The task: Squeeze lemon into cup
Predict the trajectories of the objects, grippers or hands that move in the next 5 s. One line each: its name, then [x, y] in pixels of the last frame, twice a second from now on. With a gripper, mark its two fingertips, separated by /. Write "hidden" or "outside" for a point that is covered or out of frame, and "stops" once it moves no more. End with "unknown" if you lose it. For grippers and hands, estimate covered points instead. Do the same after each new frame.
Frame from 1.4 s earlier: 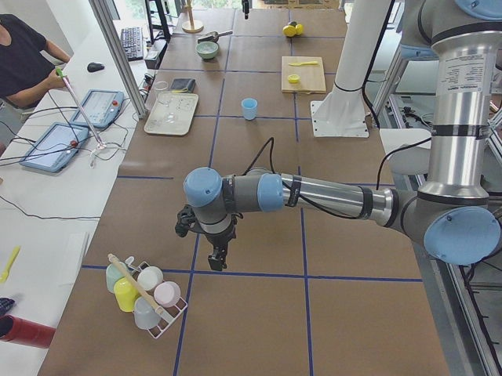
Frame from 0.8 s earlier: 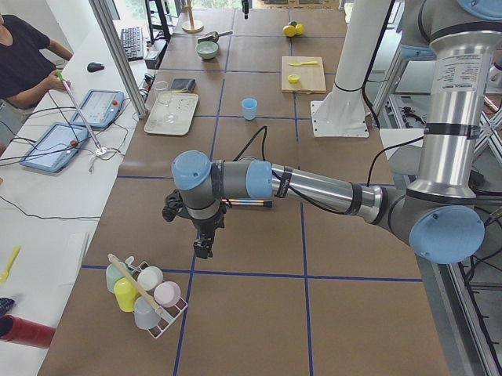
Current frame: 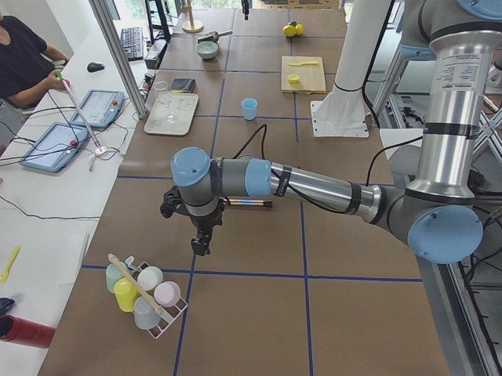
robot's left gripper: [207, 252]/[219, 226] [205, 245]/[217, 220] [198, 237]/[214, 213] [199, 230]/[215, 207] [202, 226]/[216, 203] stops
robot's right gripper: [245, 20]/[243, 14] [246, 24]/[243, 19] [245, 32]/[243, 28] [255, 49]/[255, 43] [275, 69]/[276, 63] [285, 80]/[287, 72] [289, 80]/[290, 72] [290, 81]/[292, 73] stops

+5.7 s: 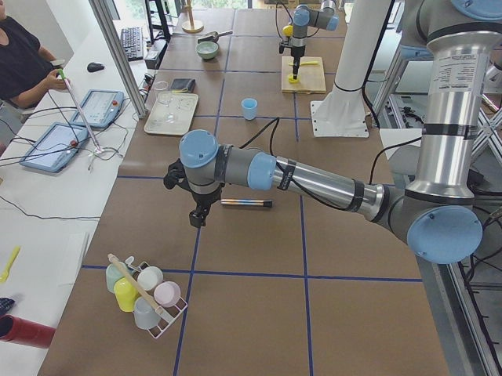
yellow lemon slice: [294, 77] [295, 76] [291, 76] [285, 75] [271, 83] [258, 91] [250, 96] hidden hidden hidden hidden
robot's left gripper: [203, 224]/[217, 200] [203, 222]/[217, 199] [204, 222]/[218, 198] [205, 222]/[219, 198] [205, 222]/[219, 198] [205, 222]/[219, 198] [205, 222]/[219, 198] [205, 222]/[219, 198] [207, 216]/[219, 193] [216, 213]/[223, 192] [224, 210]/[229, 191]
robot's right gripper: [293, 80]/[294, 75] [294, 78]/[294, 73] [292, 75]/[293, 71] [286, 75]/[287, 71] [270, 85]/[272, 81] [255, 95]/[258, 91] [247, 100]/[251, 95] [247, 101]/[251, 96] [246, 97]/[251, 91] [241, 72]/[244, 66] [240, 58]/[243, 52]

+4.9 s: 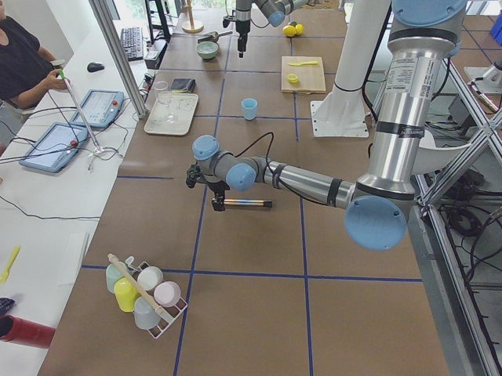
steel muddler with black tip: [246, 203] [246, 203] [246, 194] [245, 184] [244, 158] [243, 106] [243, 85] [242, 77] [243, 80] [243, 86] [246, 91]
robot's left gripper: [222, 210]/[227, 191] [228, 210]/[233, 194] [232, 210]/[236, 197] [233, 204]/[235, 198] [228, 155]/[231, 150] [232, 95]/[236, 91] [229, 64]/[234, 61] [236, 65]/[240, 62] [238, 73]/[242, 70] [239, 82]/[243, 79] [242, 89]/[246, 86]

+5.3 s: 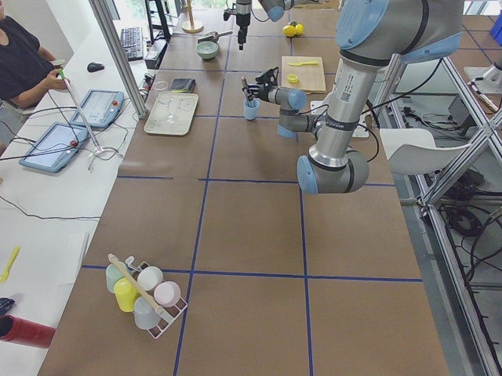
steel muddler with black tip: [248, 95] [242, 82] [236, 69] [225, 81] [220, 113] [226, 147] [239, 177] [241, 195] [241, 205] [240, 208] [240, 211]
robot's left gripper: [243, 89]/[246, 86] [243, 78]/[247, 76] [233, 55]/[237, 53] [219, 73]/[223, 71] [206, 104]/[210, 101] [212, 144]/[215, 140] [223, 177]/[225, 172] [230, 202]/[231, 196] [226, 209]/[227, 203] [226, 212]/[227, 206] [227, 213]/[228, 208]
robot's right gripper: [240, 51]/[243, 44] [240, 51]/[242, 44] [240, 51]/[242, 44] [240, 50]/[242, 43] [240, 50]/[242, 43] [240, 50]/[242, 43] [240, 49]/[242, 43] [238, 35]/[241, 29] [240, 22]/[243, 16] stops

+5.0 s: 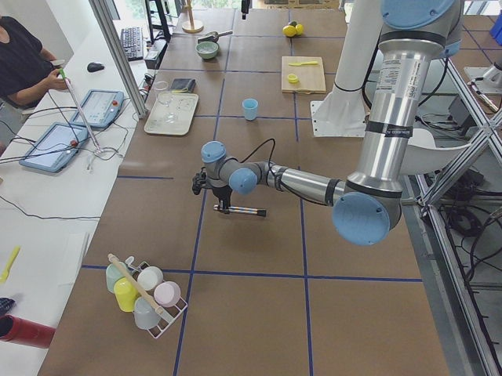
robot's left gripper: [227, 213]/[228, 208] [227, 216]/[229, 206] [220, 211]/[225, 193] [205, 221]/[214, 200] [201, 251]/[212, 226] [211, 266]/[218, 239] [208, 266]/[216, 239] [210, 268]/[216, 241] [213, 274]/[220, 246] [212, 273]/[219, 245] [210, 271]/[217, 244]
robot's right gripper: [243, 20]/[245, 14] [243, 20]/[245, 14] [243, 19]/[245, 13] [244, 13]/[246, 6] stops

